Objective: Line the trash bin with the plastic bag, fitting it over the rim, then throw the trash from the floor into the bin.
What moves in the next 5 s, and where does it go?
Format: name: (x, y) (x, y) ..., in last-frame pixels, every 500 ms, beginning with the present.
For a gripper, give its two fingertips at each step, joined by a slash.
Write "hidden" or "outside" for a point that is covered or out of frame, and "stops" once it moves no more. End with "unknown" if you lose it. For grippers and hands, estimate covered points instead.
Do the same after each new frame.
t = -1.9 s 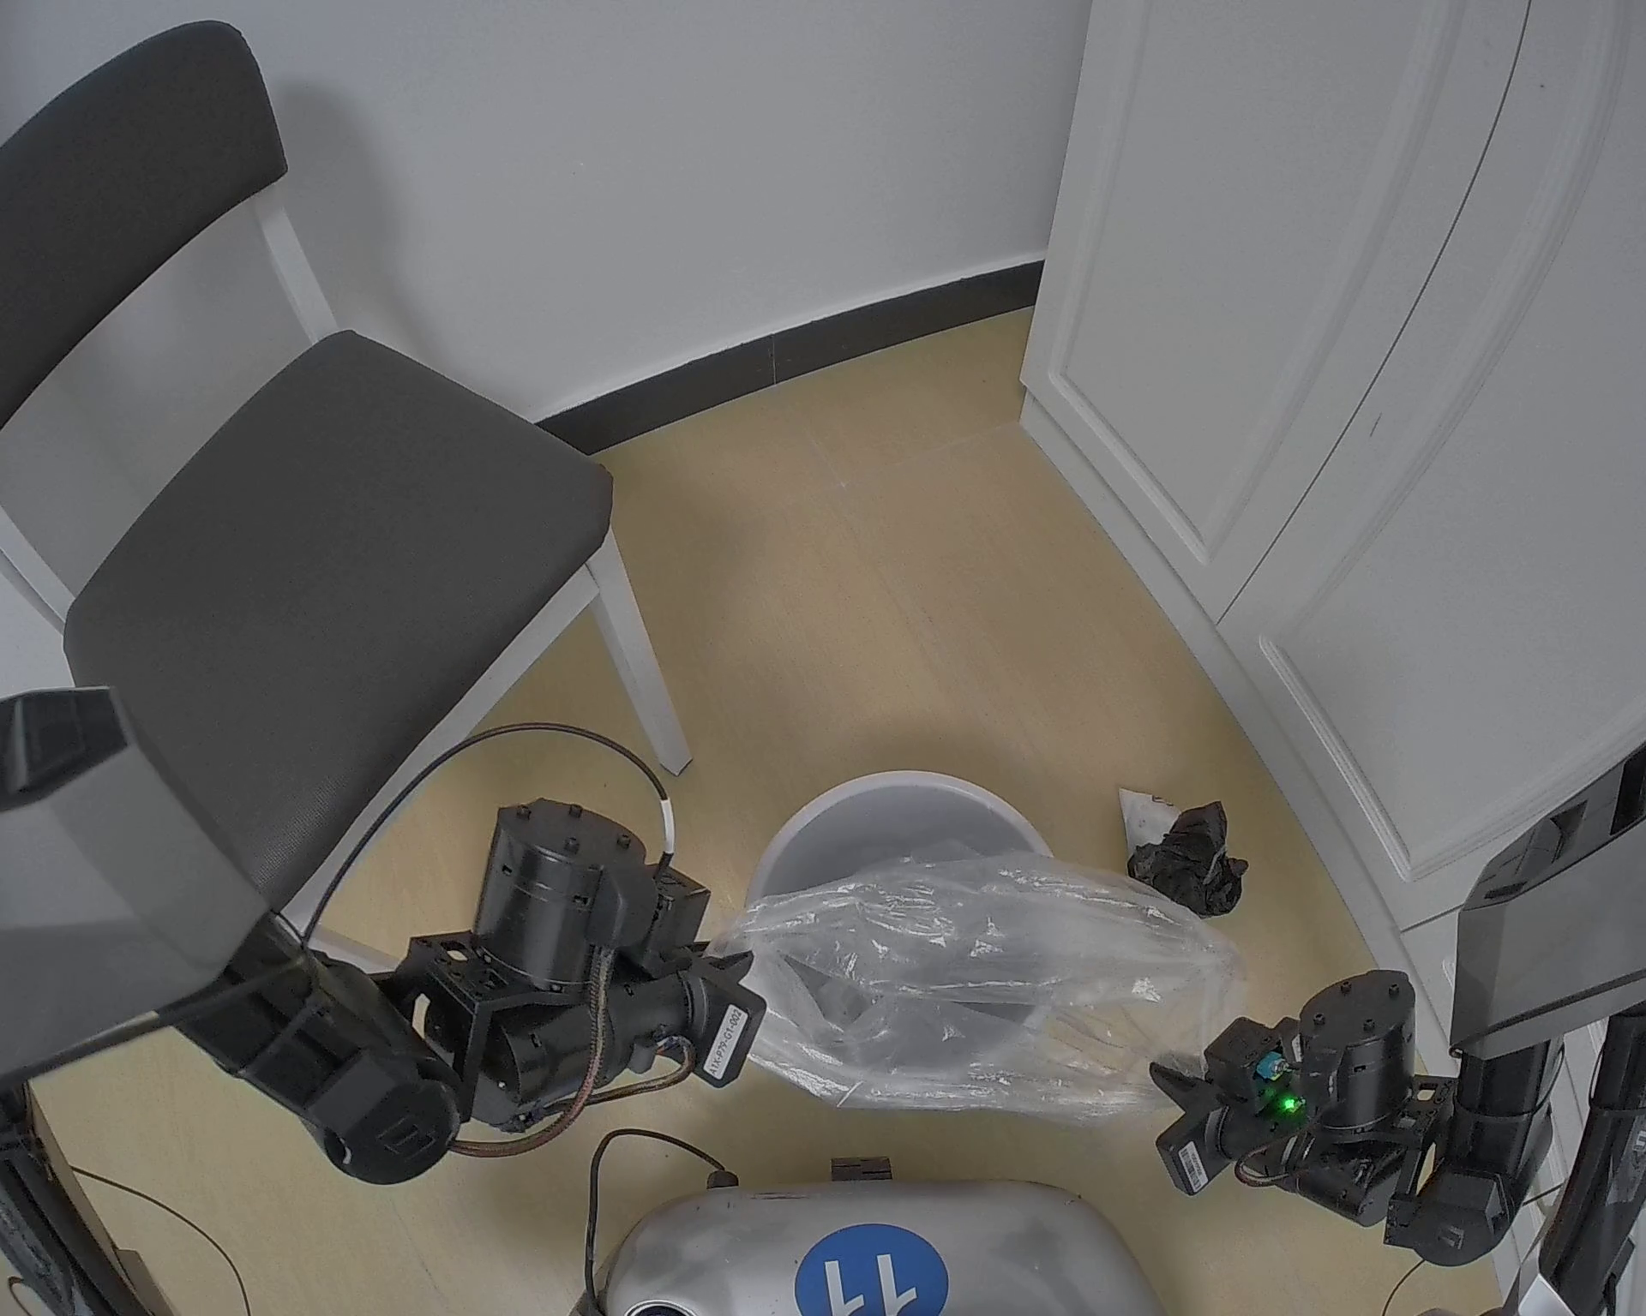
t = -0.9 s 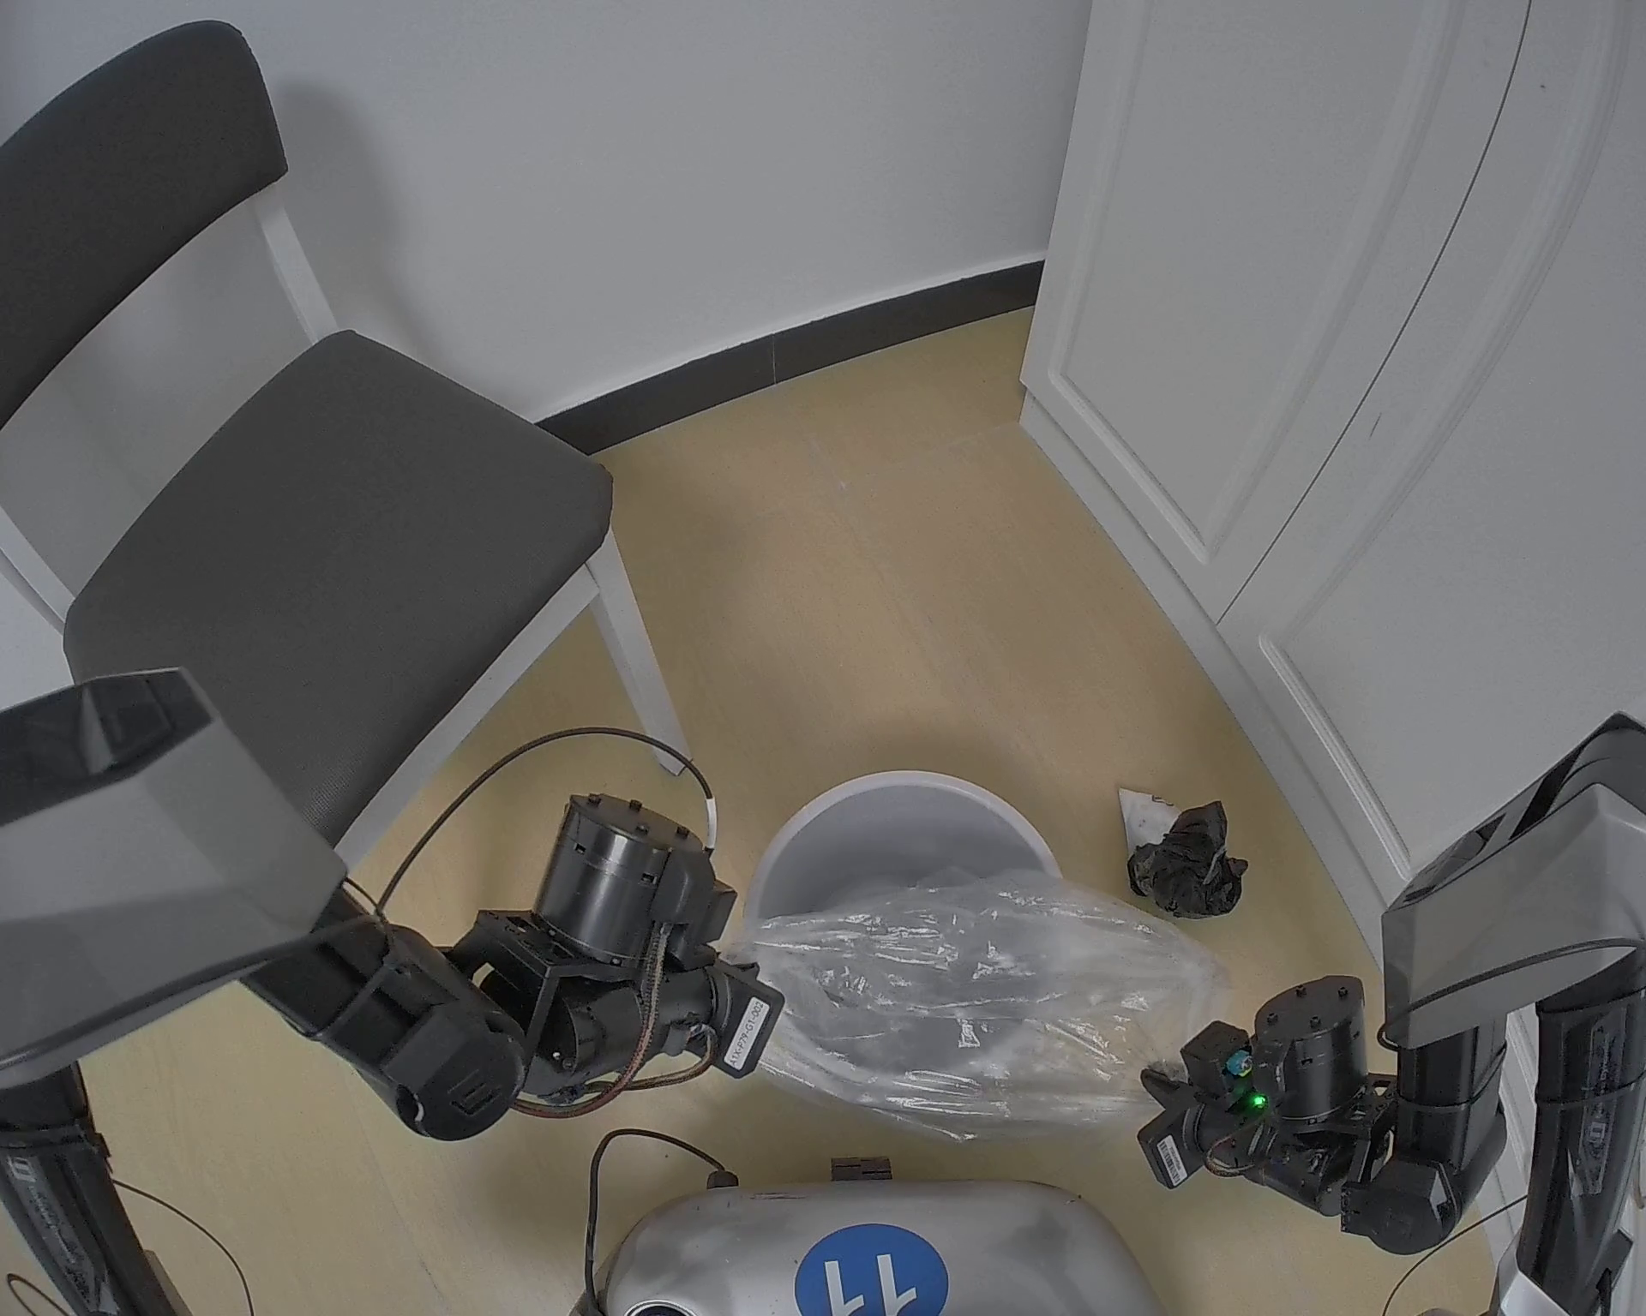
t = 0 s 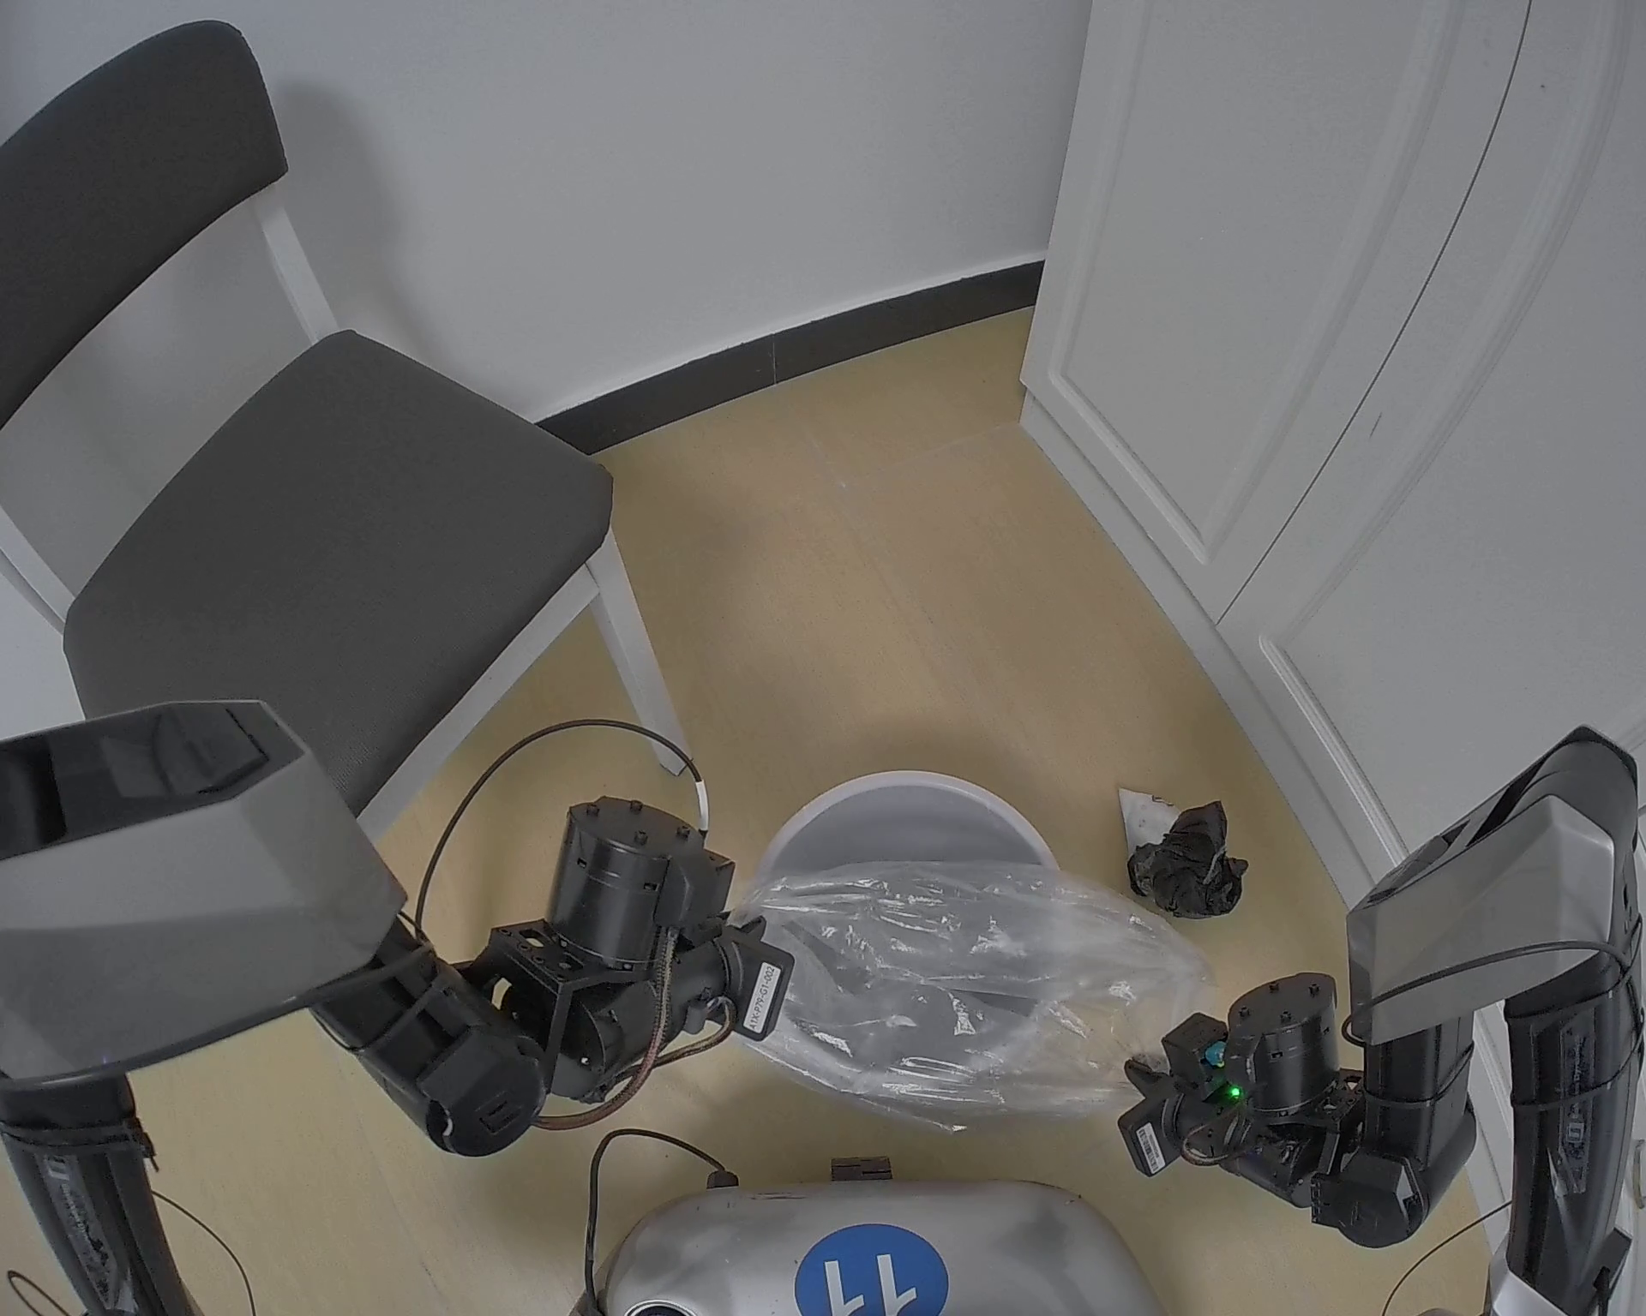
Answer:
clear plastic bag: (962, 990) (977, 984) (968, 981) (959, 977) (951, 975) (949, 977) (947, 979) (946, 968) (942, 939) (939, 917) (934, 897)
robot's left gripper: (751, 921)/(758, 924) (754, 910)/(761, 913) (754, 907)/(762, 910) (738, 909)/(783, 928) (688, 886)/(824, 948) (684, 881)/(820, 945) (683, 879)/(820, 943) (683, 876)/(820, 940) (681, 850)/(818, 908) (684, 831)/(822, 886) (688, 835)/(827, 890)
robot's right gripper: (1136, 1071)/(1142, 1067) (1097, 1113)/(1200, 1030) (1122, 1072)/(1229, 978) (1072, 1049)/(1184, 948) (995, 1011)/(1089, 887) (920, 938)/(1004, 799) (929, 969)/(1008, 835) (962, 925)/(1002, 860) (956, 808)/(961, 802) (944, 737)/(949, 733) (927, 698)/(933, 694)

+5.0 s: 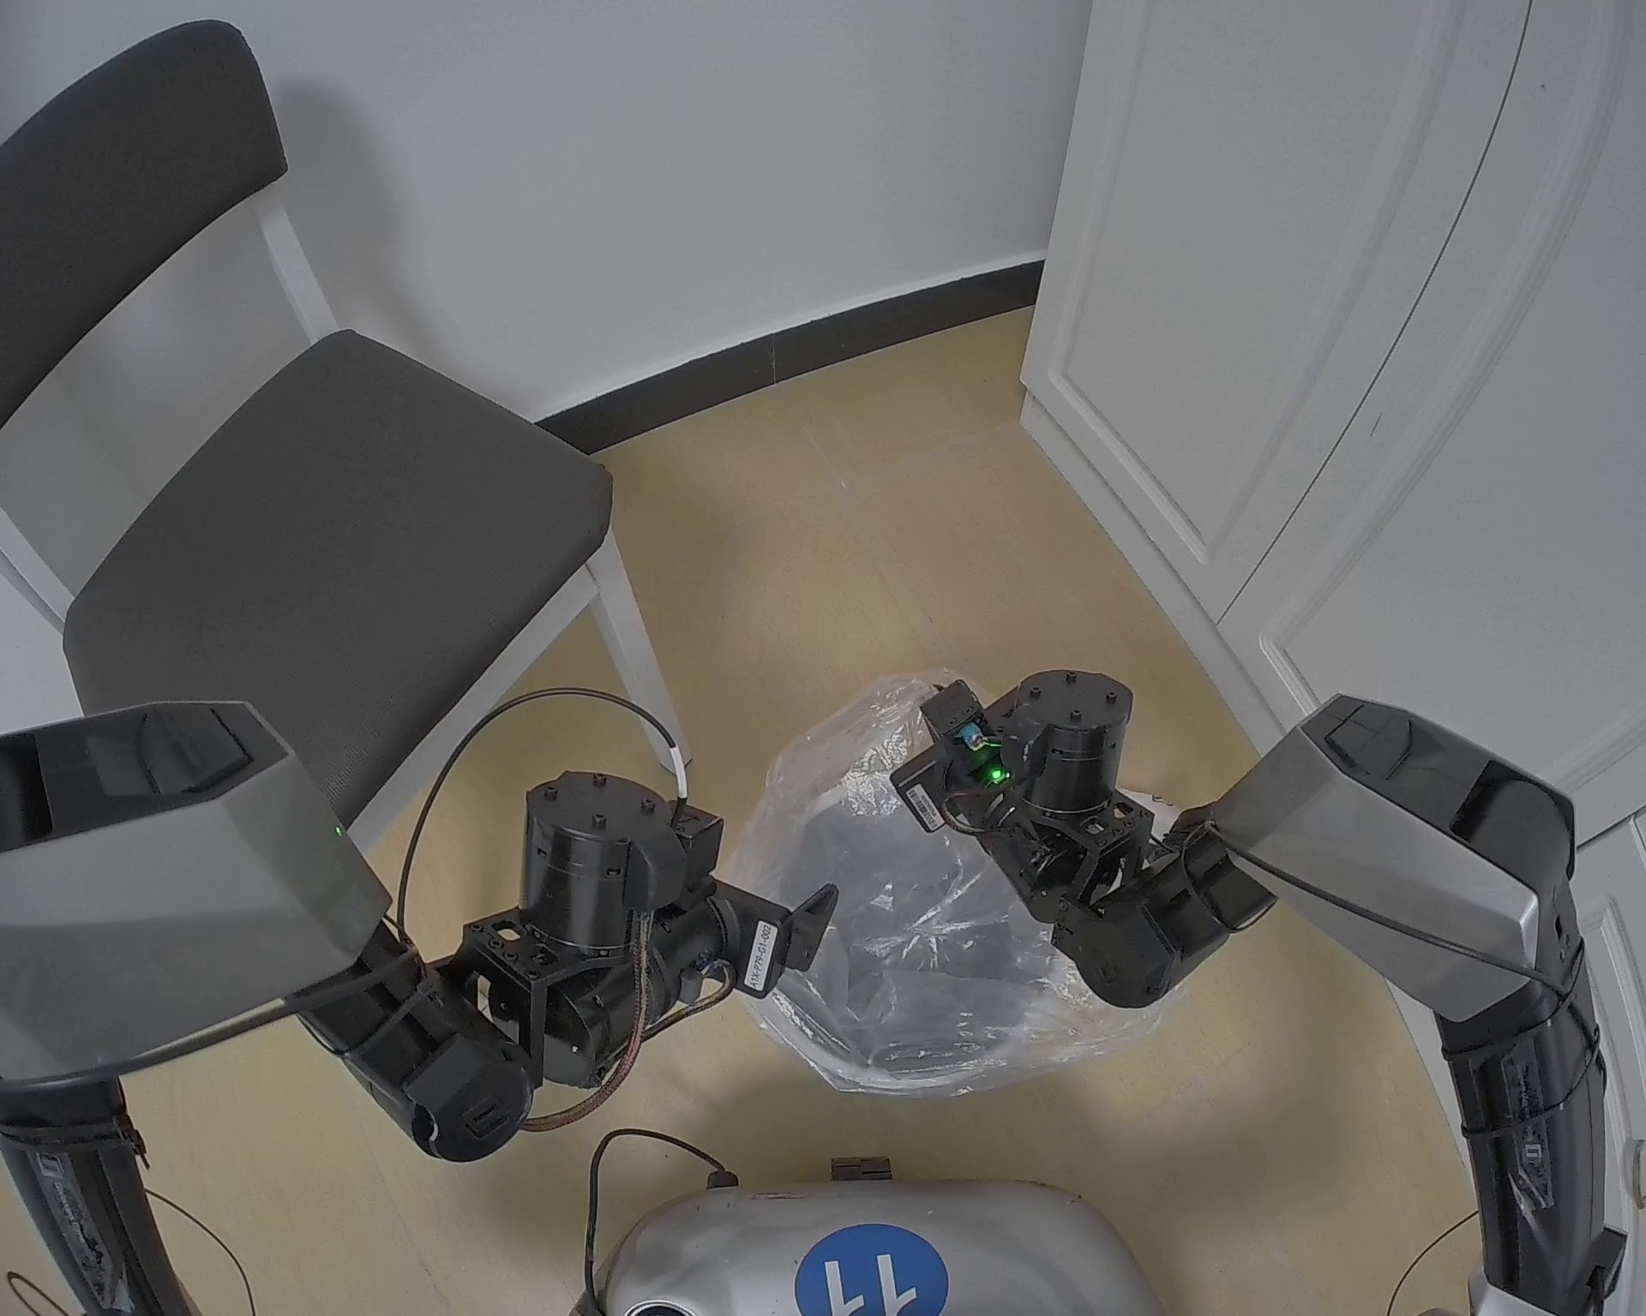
robot's left gripper: (688, 835)/(827, 890) (701, 848)/(840, 907) (702, 835)/(846, 889) (663, 802)/(808, 848) (650, 795)/(788, 835) (633, 777)/(768, 809) (618, 766)/(750, 792) (606, 761)/(733, 781) (602, 783)/(724, 800) (588, 802)/(708, 823) (580, 801)/(702, 823)
robot's right gripper: (927, 698)/(933, 694) (900, 823)/(1002, 734) (926, 836)/(1052, 755) (1015, 886)/(1129, 821) (1055, 826)/(1165, 783) (1052, 786)/(1162, 756) (1040, 768)/(1151, 743) (1031, 757)/(1140, 741) (1027, 771)/(1133, 759) (1033, 767)/(1138, 760) (1069, 805)/(1174, 786)

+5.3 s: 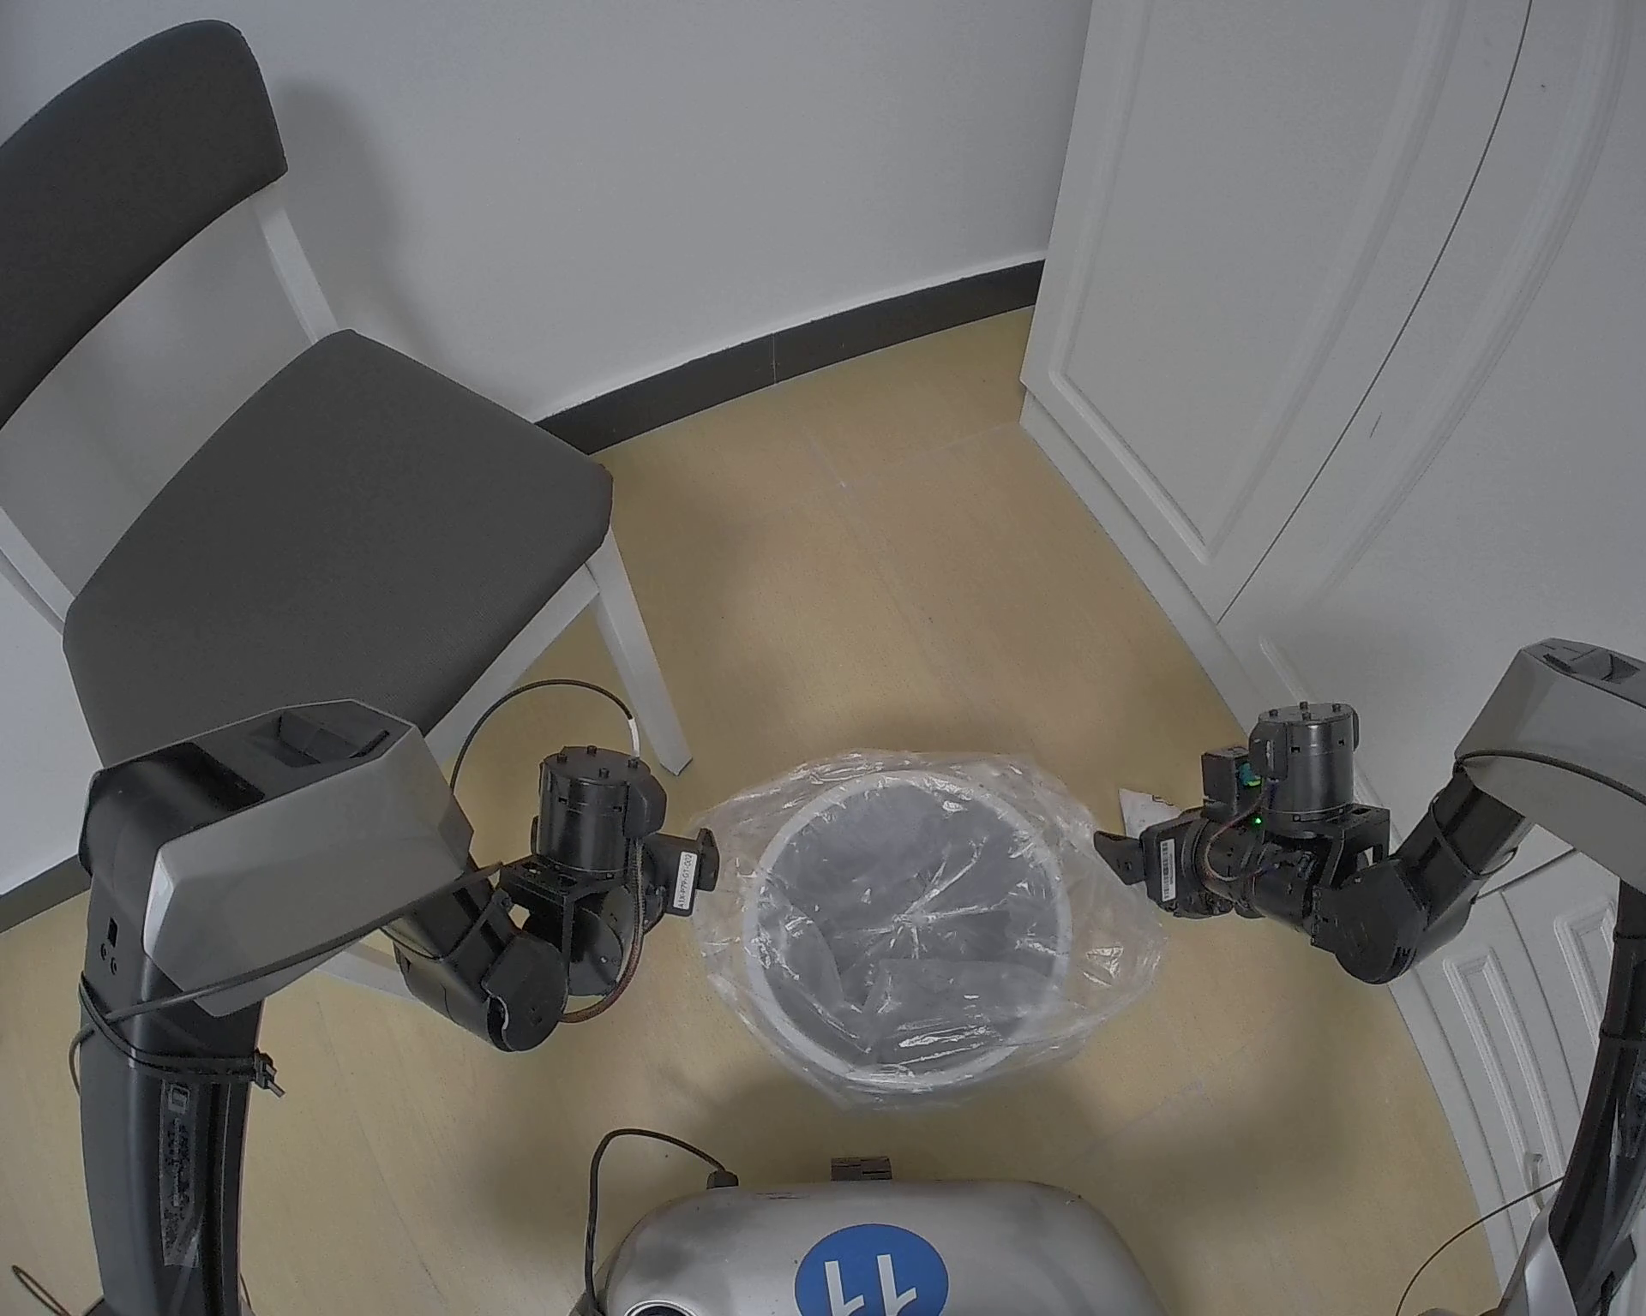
robot's left gripper: (580, 811)/(701, 835) (585, 842)/(703, 870) (584, 845)/(701, 871) (561, 804)/(687, 831) (571, 781)/(706, 811) (578, 759)/(726, 795) (567, 733)/(723, 768) (575, 743)/(732, 782) stops
robot's right gripper: (1103, 839)/(1206, 807) (1082, 895)/(1180, 862) (1072, 893)/(1170, 865) (1103, 855)/(1207, 815) (984, 878)/(1101, 819) (918, 921)/(1006, 826) (888, 988)/(964, 877) (887, 1084)/(952, 962) (883, 1099)/(951, 978) (922, 994)/(992, 873) (969, 1006)/(1020, 883)

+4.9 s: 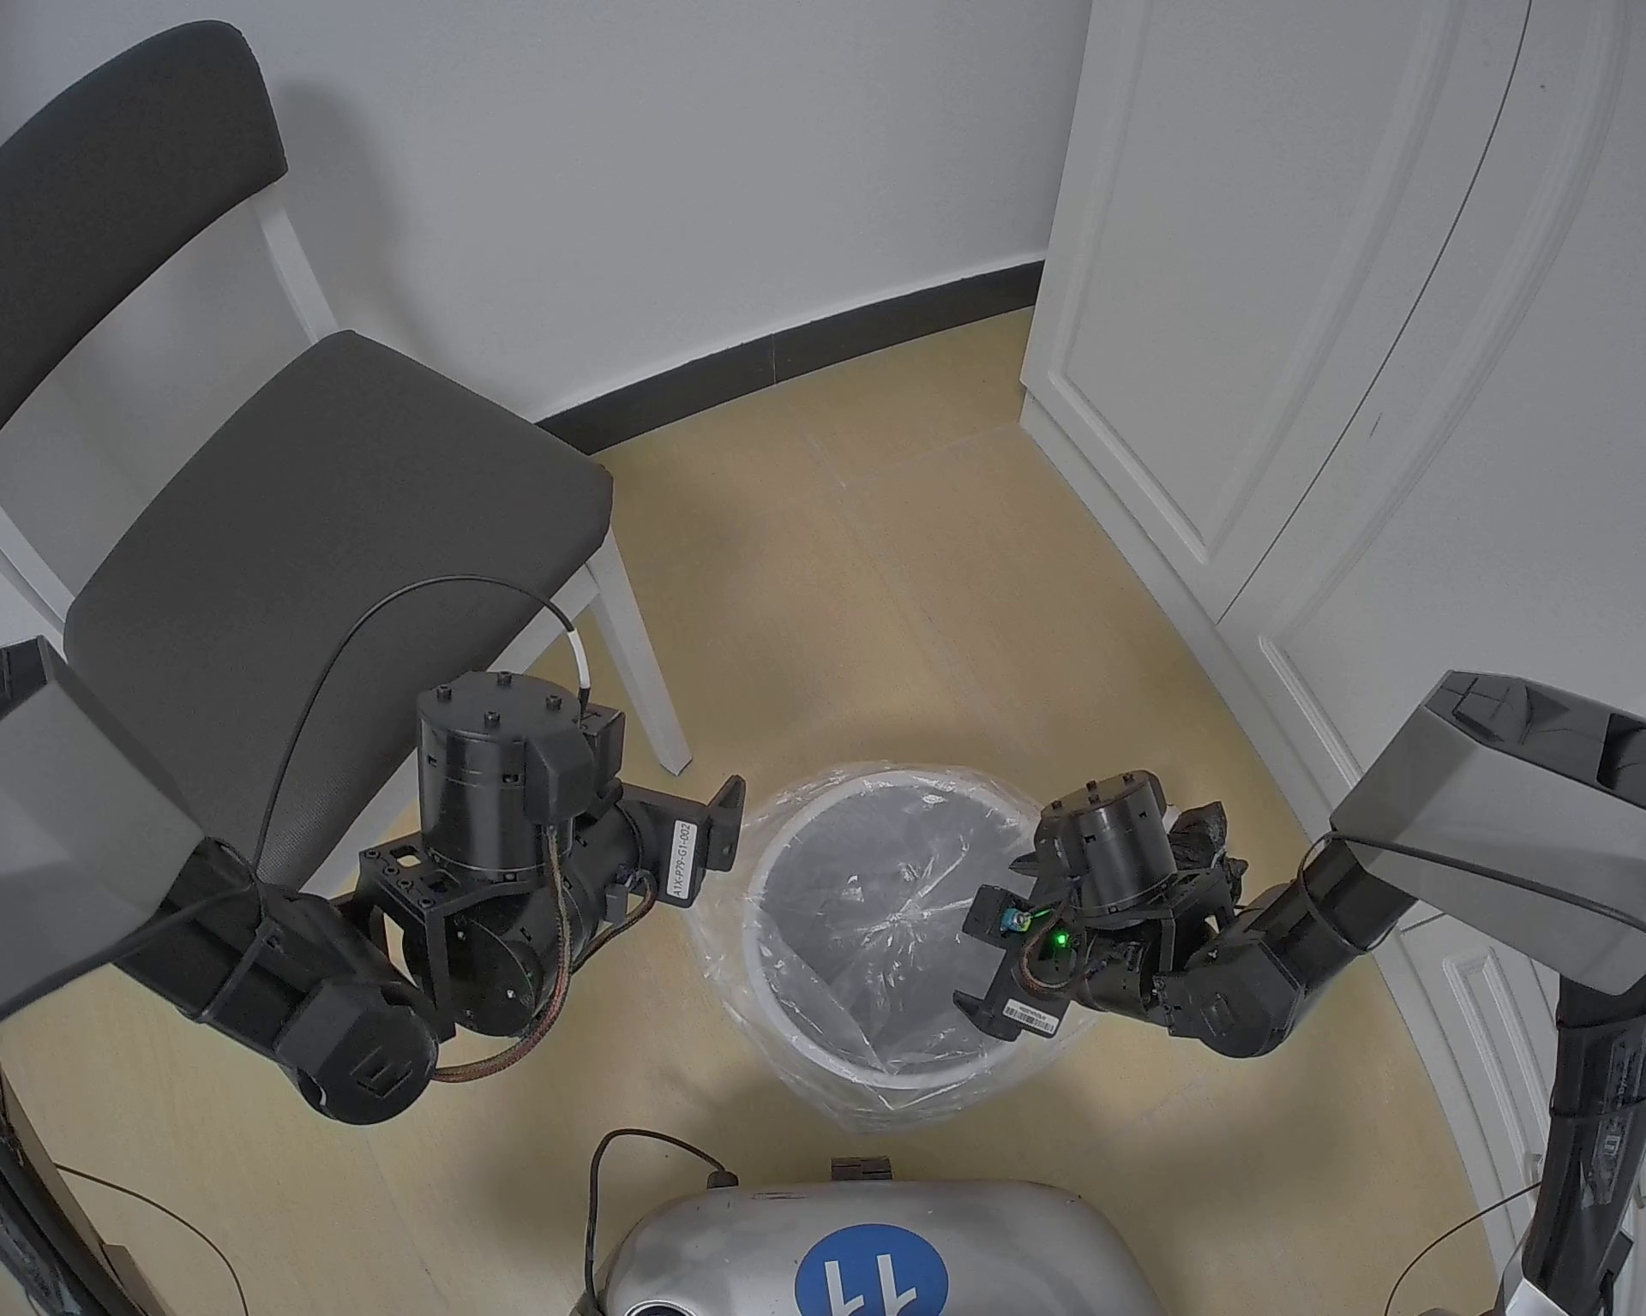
robot's left gripper: (575, 744)/(732, 784) (579, 747)/(737, 788) (580, 747)/(738, 788) (623, 791)/(782, 843) (699, 857)/(839, 941) (748, 868)/(874, 953) (736, 900)/(850, 984) (689, 956)/(809, 1036) (667, 990)/(792, 1063) (660, 1003)/(783, 1063) (641, 997)/(766, 1047)
robot's right gripper: (963, 992)/(1017, 870) (972, 1068)/(1015, 940) (963, 1078)/(1010, 957) (919, 1132)/(976, 1003) (964, 1091)/(1045, 954) (1035, 1052)/(1115, 917) (1049, 1035)/(1130, 900) stops

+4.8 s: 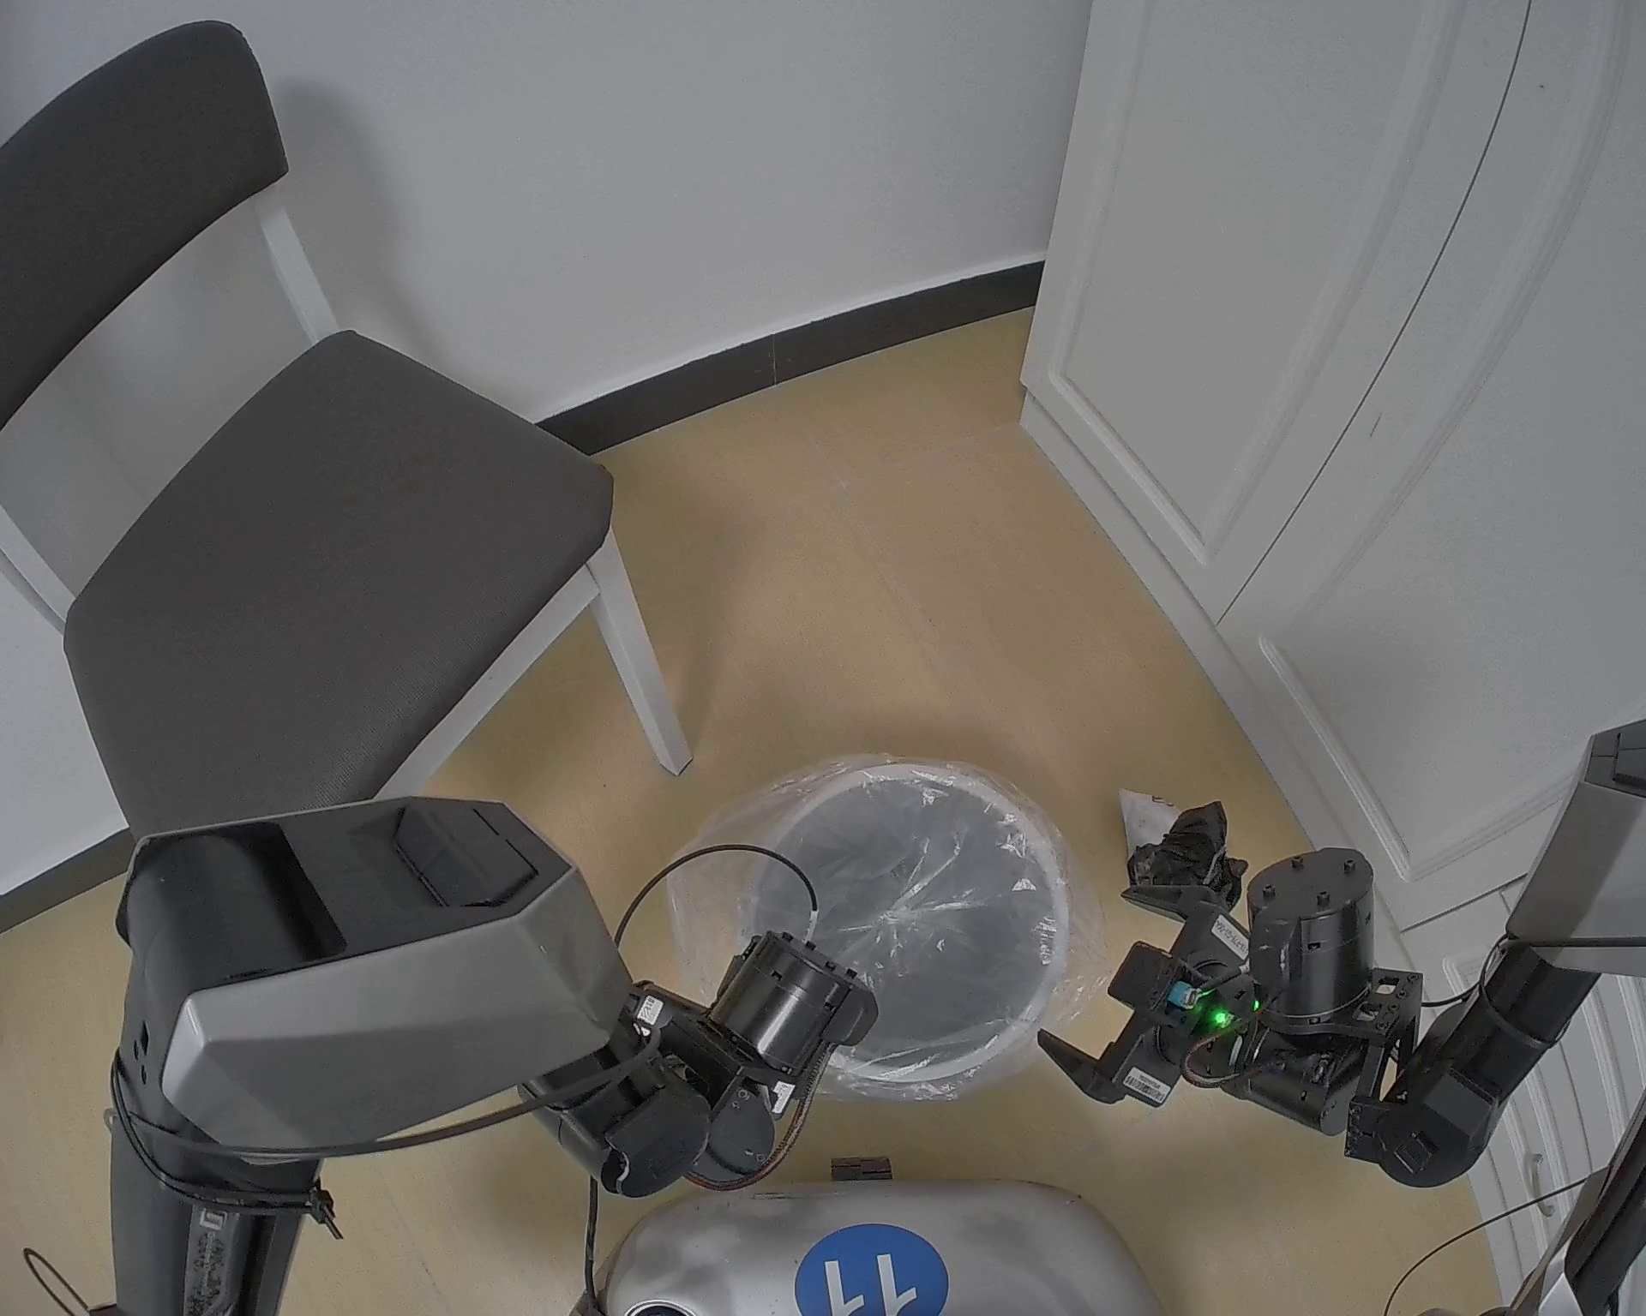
robot's left gripper: (652, 991)/(776, 1043) (616, 1012)/(748, 1066) (582, 962)/(723, 1011) (558, 909)/(692, 949) (583, 909)/(705, 940) (580, 922)/(703, 946) (580, 926)/(716, 956) (593, 917)/(733, 946) (604, 929)/(745, 960) (617, 934)/(760, 967) (616, 928)/(760, 959)
robot's right gripper: (1049, 1031)/(1129, 899) (1042, 1033)/(1121, 901) (1015, 1005)/(1099, 877) (1002, 1001)/(1088, 878) (967, 977)/(1063, 862) (926, 998)/(1021, 890) (933, 1058)/(1013, 946) (936, 1049)/(1018, 935) (940, 1044)/(1020, 936) (929, 1046)/(1010, 935) (919, 1019)/(1006, 914)

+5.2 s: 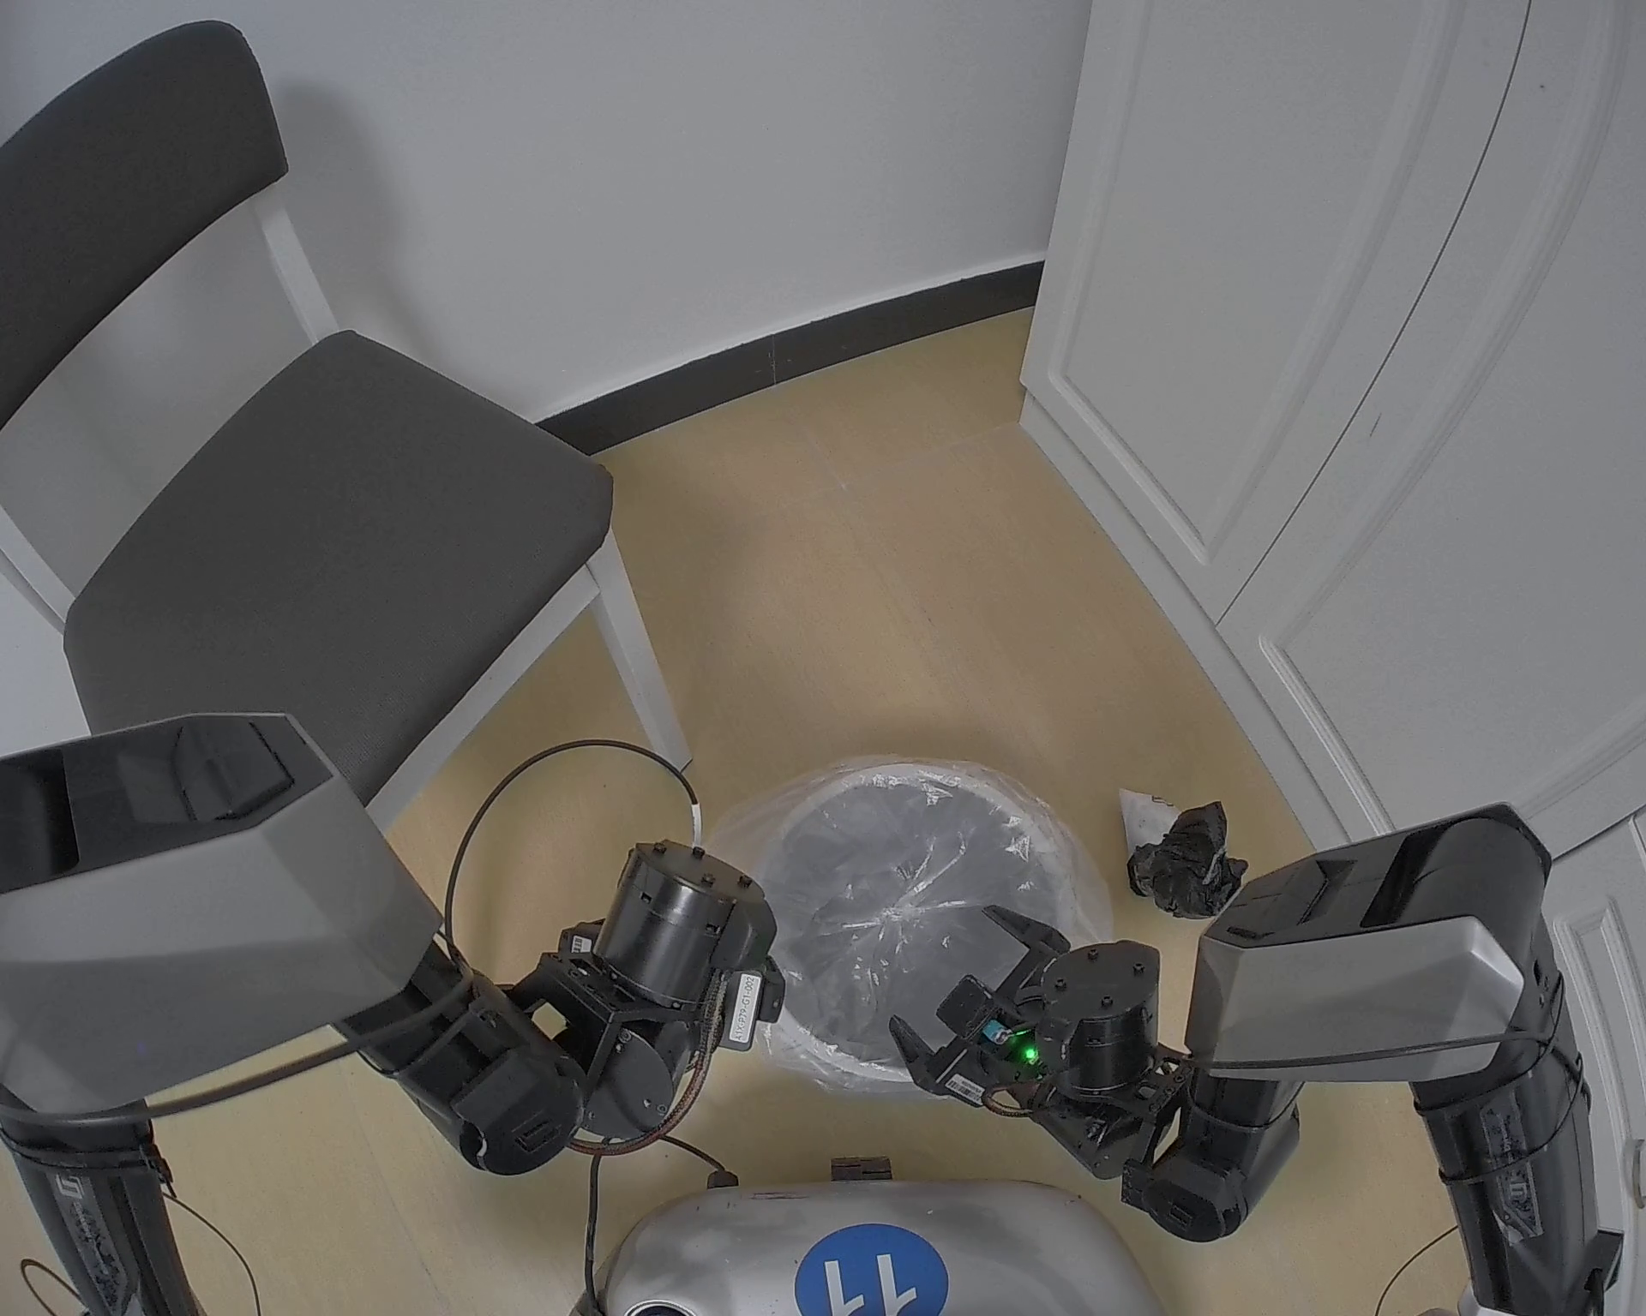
robot's left gripper: (616, 929)/(760, 960) (613, 931)/(756, 963) (606, 916)/(749, 942) (586, 902)/(730, 924) stops
robot's right gripper: (901, 1018)/(989, 914) (874, 1050)/(957, 944) (913, 992)/(1003, 891) (969, 925)/(1066, 834) (1019, 904)/(1113, 818) (1033, 889)/(1128, 803) (1001, 895)/(1101, 812) (1001, 890)/(1099, 811) (1010, 885)/(1109, 808) (978, 867)/(1082, 795) (1014, 841)/(1116, 776)

